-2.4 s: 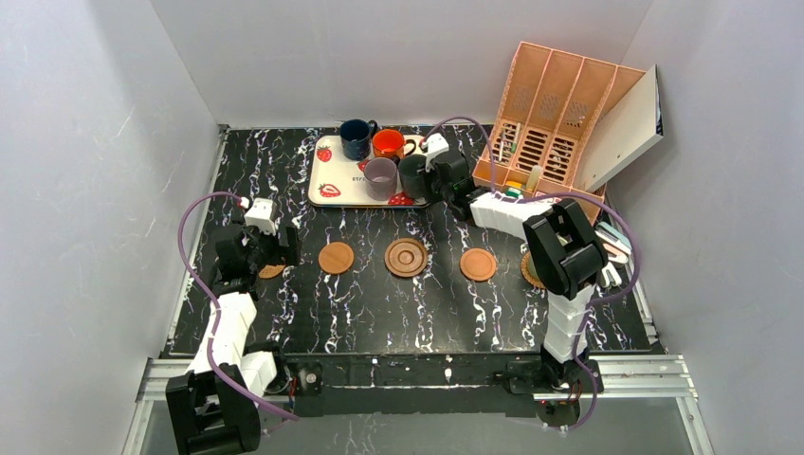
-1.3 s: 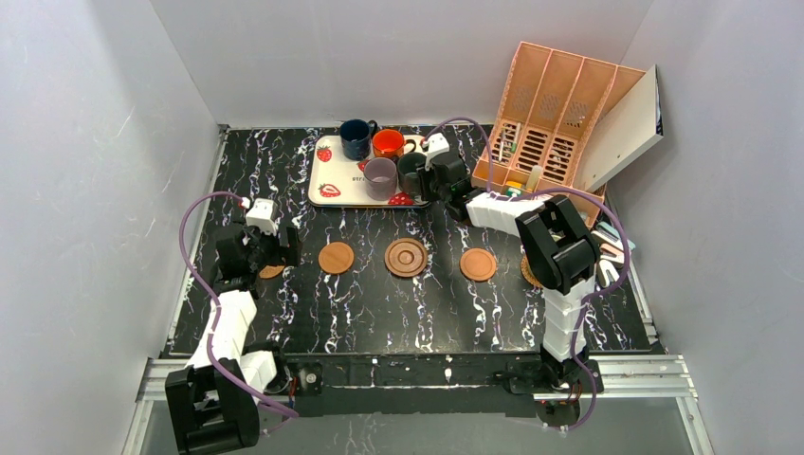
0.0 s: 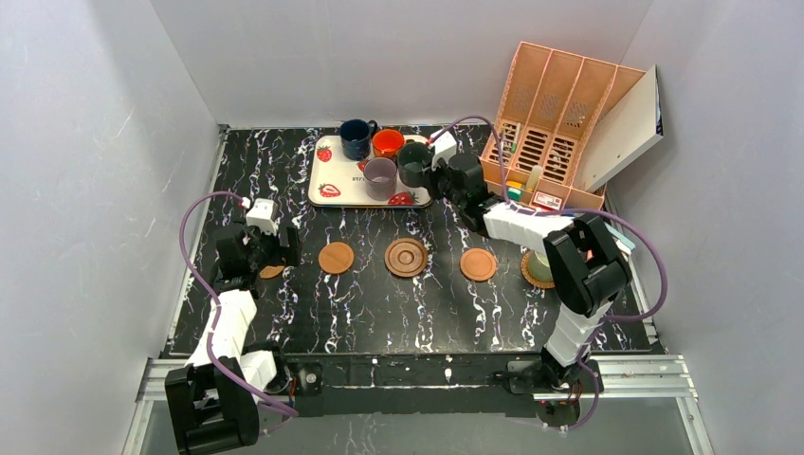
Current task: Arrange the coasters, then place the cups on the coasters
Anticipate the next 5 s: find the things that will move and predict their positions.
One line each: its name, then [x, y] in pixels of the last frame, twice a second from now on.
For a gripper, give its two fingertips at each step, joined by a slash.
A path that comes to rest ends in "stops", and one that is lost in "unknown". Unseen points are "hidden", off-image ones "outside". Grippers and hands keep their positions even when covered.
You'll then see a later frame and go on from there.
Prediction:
dark green mug: [416, 165] [441, 182] [465, 199] [489, 215] [490, 223] [490, 231] [487, 242] [485, 251] stops
robot's left gripper: [269, 237]/[302, 242] [261, 231]/[296, 238] [258, 244]/[294, 251] [259, 250]/[295, 256] stops
robot's right gripper: [423, 175]/[428, 173] [452, 157]/[457, 154] [474, 189]/[479, 185] [501, 226]/[505, 222] [508, 235]/[511, 231] [505, 241]/[508, 237] [502, 252]/[505, 248] [501, 260]/[504, 256] stops

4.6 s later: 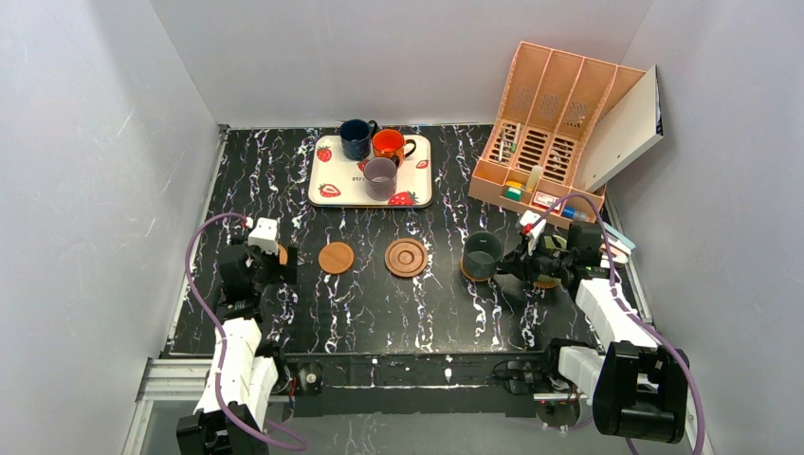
robot's left gripper: [260, 252]/[296, 258] [260, 252]/[296, 258] [260, 252]/[296, 258] [260, 252]/[296, 258] [260, 252]/[296, 258] [260, 252]/[296, 258] [260, 252]/[296, 258] [266, 245]/[300, 253] [284, 167]/[318, 171] [309, 136]/[340, 135] [317, 139]/[346, 136]
robot's right gripper: [498, 262]/[501, 258] [498, 262]/[500, 258] [498, 262]/[500, 258] [498, 262]/[500, 258] [496, 265]/[501, 256] [491, 274]/[507, 246] [498, 259]/[517, 230] [516, 217]/[542, 191] [507, 201]/[532, 186] [491, 209]/[517, 193] [493, 214]/[518, 197]

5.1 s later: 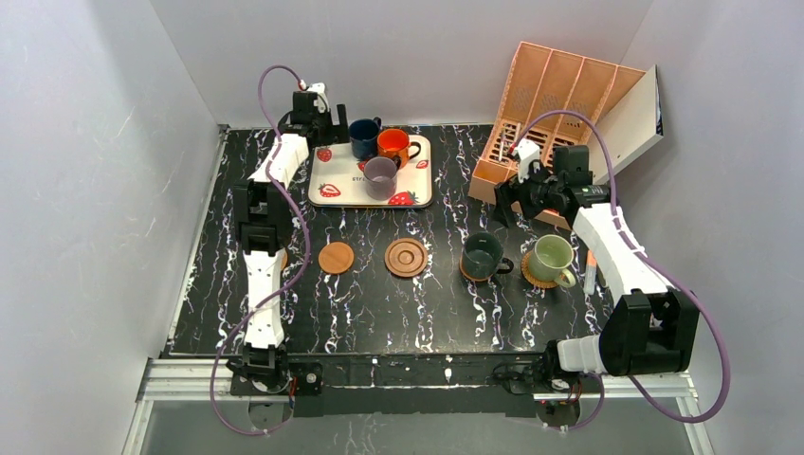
navy blue mug: [364, 138] [365, 138] [367, 138] [365, 139] [356, 141] [348, 147] [342, 155] stops
robot's left gripper: [321, 140]/[350, 136] [326, 125]/[356, 121] [335, 132]/[364, 130] [325, 134]/[355, 134] [311, 133]/[338, 135] [299, 144]/[328, 149] [290, 156]/[319, 163] [282, 148]/[315, 153] [260, 188]/[295, 191] [246, 253]/[282, 257] [248, 247]/[283, 251]
robot's right gripper: [491, 215]/[516, 198] [488, 219]/[512, 200] [488, 220]/[513, 202] [488, 220]/[513, 201] [488, 222]/[513, 204] [487, 223]/[511, 204] [485, 224]/[509, 204] [481, 225]/[504, 205] [446, 157]/[465, 133] [428, 161]/[442, 140] [410, 160]/[423, 139]

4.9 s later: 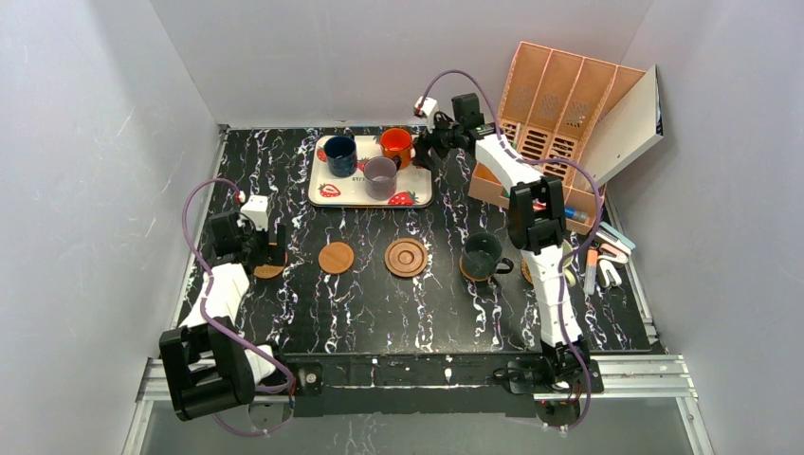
orange mug: [397, 147] [397, 147] [397, 147] [397, 147] [398, 148] [406, 152] [411, 164] [410, 166] [409, 166] [409, 165] [418, 160]
robot's right gripper: [412, 162]/[426, 141] [407, 156]/[419, 136] [407, 162]/[415, 147] [411, 159]/[413, 155] [412, 158]/[414, 155] [418, 157]/[421, 154] [426, 178]/[428, 175] [422, 165]/[427, 159] [421, 178]/[427, 171] stops

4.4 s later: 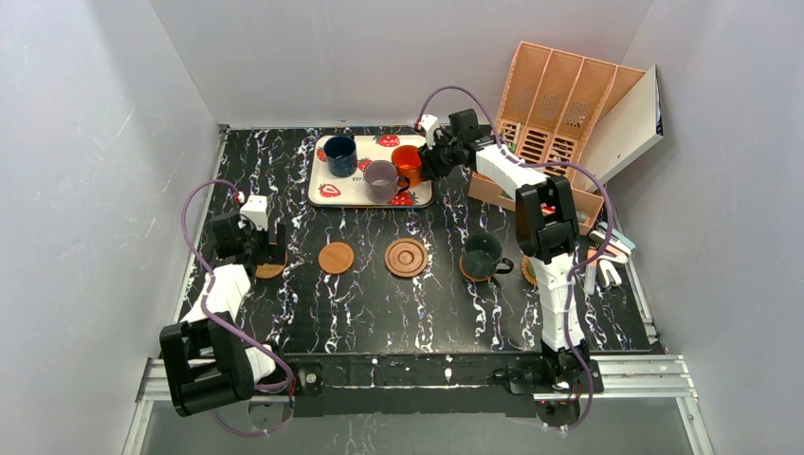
orange mug: [408, 166] [417, 161] [426, 155] [435, 150] [445, 169] [435, 200] [417, 224] [414, 233] [412, 236] stops
robot's right gripper: [419, 176]/[426, 169] [422, 173]/[423, 171] [424, 170]/[425, 168] [437, 151]/[439, 149] [461, 178]/[464, 176] [447, 214]/[448, 211] [429, 231]/[430, 229] [428, 237]/[429, 235] [428, 243]/[429, 241] stops

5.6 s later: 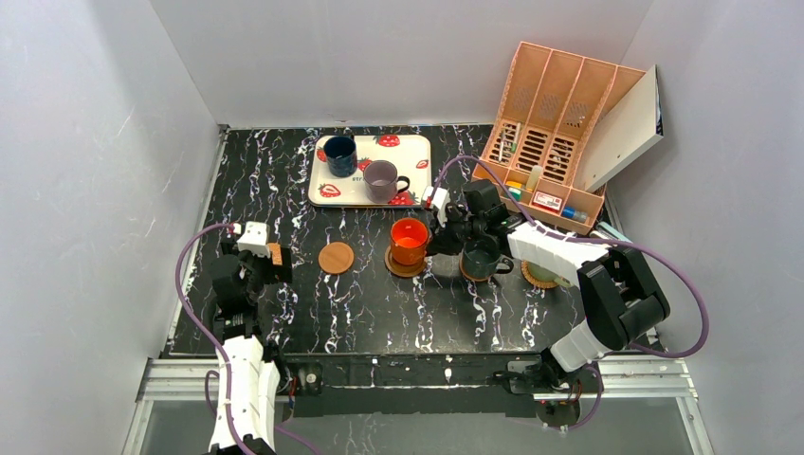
robot's left gripper: [253, 248]/[291, 253] [253, 248]/[290, 252] [253, 248]/[290, 252] [253, 248]/[291, 252] [253, 248]/[290, 252] [253, 247]/[290, 252] [253, 248]/[291, 253] [253, 248]/[291, 253] [247, 206]/[285, 211] [309, 171]/[343, 183] [329, 167]/[361, 179]
robot's right gripper: [426, 246]/[427, 244] [426, 247]/[427, 245] [426, 247]/[427, 245] [424, 251]/[425, 248] [424, 252]/[424, 249] [424, 252]/[425, 249] [419, 261]/[426, 241] [422, 240]/[433, 205] [437, 221]/[455, 192] [446, 215]/[465, 187] [448, 222]/[465, 195]

